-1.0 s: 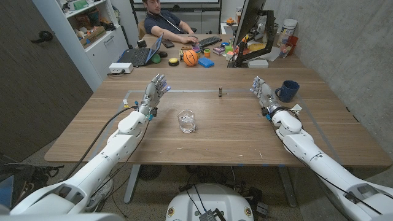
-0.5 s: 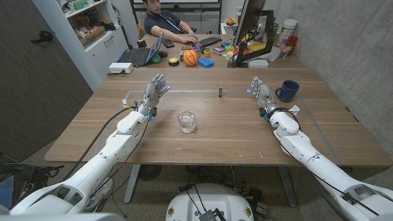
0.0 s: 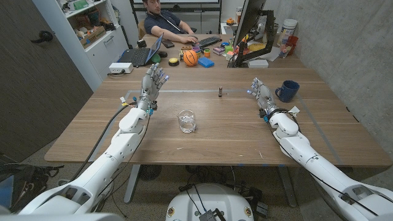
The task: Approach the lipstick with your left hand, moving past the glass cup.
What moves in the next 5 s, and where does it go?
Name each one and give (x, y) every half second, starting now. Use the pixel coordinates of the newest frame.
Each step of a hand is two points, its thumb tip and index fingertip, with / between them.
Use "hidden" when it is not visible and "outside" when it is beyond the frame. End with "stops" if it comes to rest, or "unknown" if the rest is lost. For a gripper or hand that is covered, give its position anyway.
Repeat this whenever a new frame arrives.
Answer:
left robot hand: (152, 66)/(157, 64) (143, 46)/(148, 42) (131, 23)/(132, 14) (125, 8)/(124, 0) (138, 1)/(135, 0) (165, 0)/(154, 0) (196, 12)/(179, 0) (224, 29)/(217, 0) (241, 46)/(248, 11) (249, 64)/(262, 34) (244, 71)/(254, 50)
right robot hand: (257, 79)/(254, 80) (256, 79)/(253, 81) (255, 79)/(252, 81) (252, 79)/(250, 81) (250, 79)/(247, 82) (248, 79)/(245, 82) (247, 78)/(244, 81) (247, 78)/(244, 80) stops

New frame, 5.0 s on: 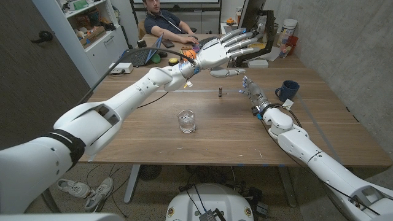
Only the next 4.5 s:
left robot hand: (244, 71)/(254, 50) (241, 74)/(254, 55) (240, 80)/(252, 63) (237, 84)/(249, 68) (232, 86)/(243, 71) (228, 88)/(237, 74) (226, 92)/(234, 79) (227, 93)/(233, 82) stops

